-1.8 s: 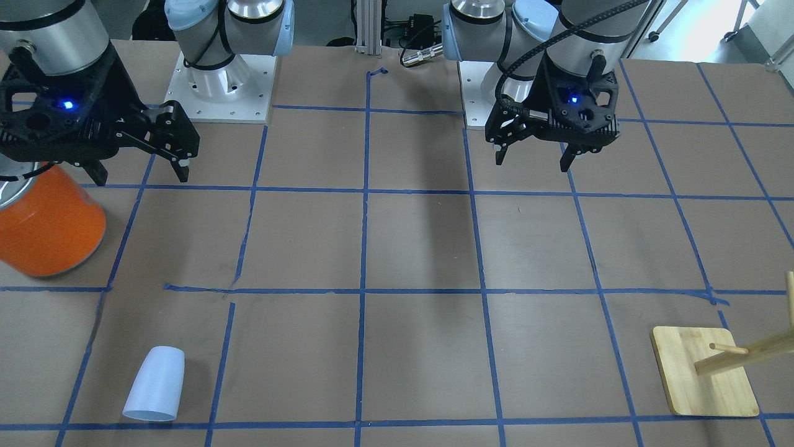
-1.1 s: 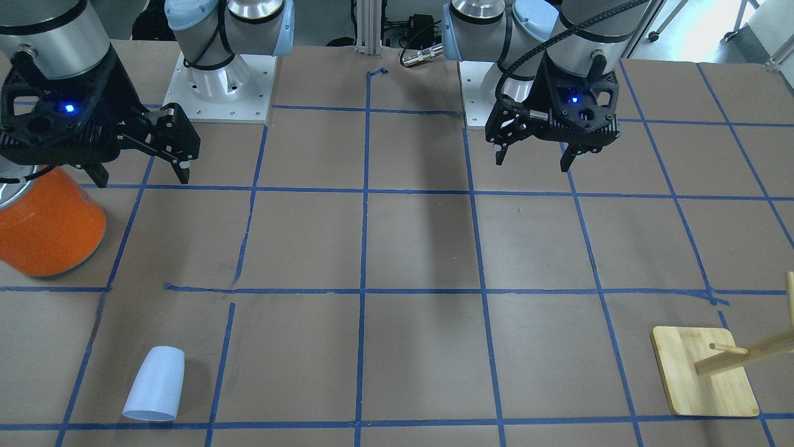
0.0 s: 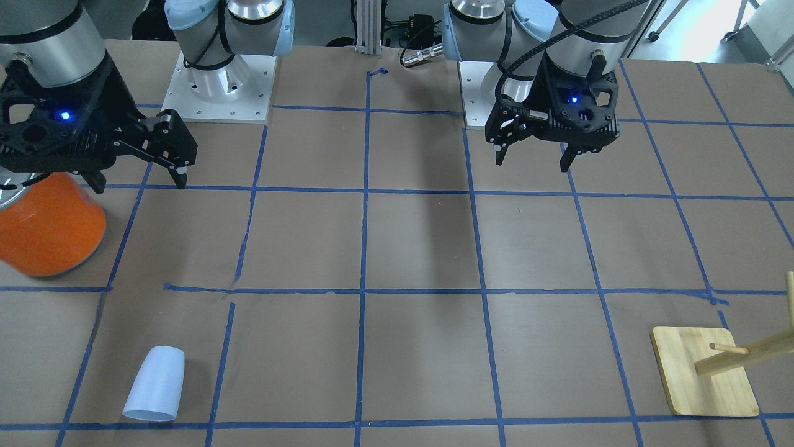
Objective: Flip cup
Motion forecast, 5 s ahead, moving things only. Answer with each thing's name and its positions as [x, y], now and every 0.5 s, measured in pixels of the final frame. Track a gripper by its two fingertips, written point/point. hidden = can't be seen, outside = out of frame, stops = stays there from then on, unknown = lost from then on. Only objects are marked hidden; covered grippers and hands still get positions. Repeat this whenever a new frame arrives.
light blue cup: [155, 384] [155, 384] [155, 384] [155, 384] [163, 386] [174, 388] [185, 391] [255, 364] [326, 335] [398, 307] [400, 304]
robot's right gripper: [181, 183]/[106, 186] [180, 184]/[104, 187] [173, 196]/[97, 199] [152, 291]/[85, 292] [178, 365]/[122, 370] [187, 383]/[136, 388] [209, 380]/[165, 394] [321, 342]/[294, 379] [393, 308]/[395, 345] [397, 291]/[408, 325] [393, 284]/[404, 319]

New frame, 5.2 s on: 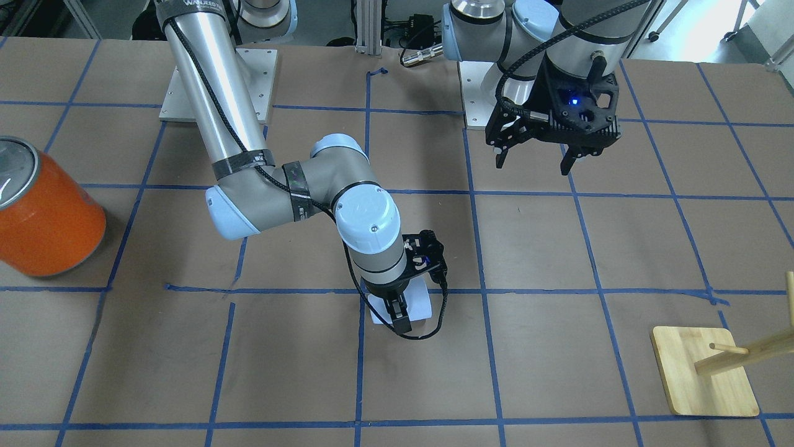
light blue cup: [401, 303] [401, 303] [401, 303] [401, 303] [401, 303] [401, 303] [401, 303] [398, 307] [395, 311] [392, 316] [466, 327]
robot's left gripper: [560, 172]/[501, 166] [556, 171]/[497, 164] [521, 192]/[470, 178] [494, 264]/[453, 253] [459, 289]/[428, 284] [442, 301]/[415, 298] [429, 300]/[406, 301] [411, 305]/[396, 311] [402, 314]/[401, 315] [409, 323]/[409, 323] [461, 339]/[460, 340]
robot's right gripper: [390, 281]/[402, 321] [364, 263]/[373, 308] [254, 213]/[229, 265] [196, 179]/[130, 213] [197, 164]/[126, 170] [221, 162]/[153, 157] [233, 162]/[166, 158] stops

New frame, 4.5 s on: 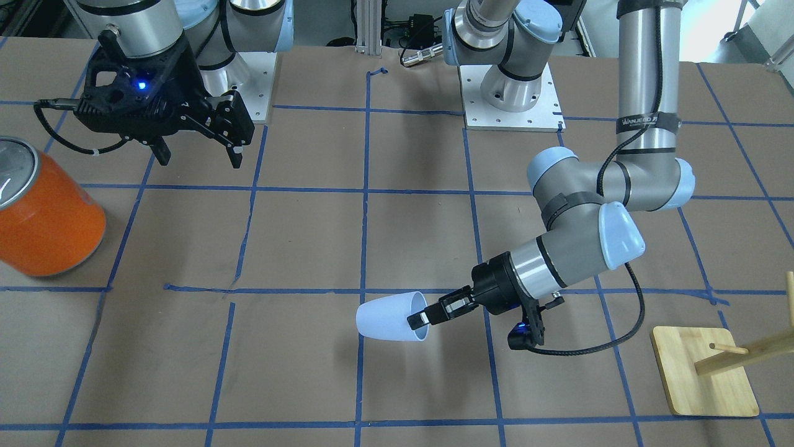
light blue cup: [392, 317] [468, 327] [544, 338] [568, 352] [577, 364] [574, 367] [578, 361] stops
robot's left gripper: [410, 323]/[410, 323] [463, 339]/[462, 340] [541, 337]/[540, 338] [573, 349]/[571, 349] [575, 367]/[574, 367] [573, 369]/[562, 369] [582, 357]/[542, 357] [574, 281]/[523, 280] [550, 176]/[490, 172] [560, 157]/[498, 153] [565, 157]/[505, 155]

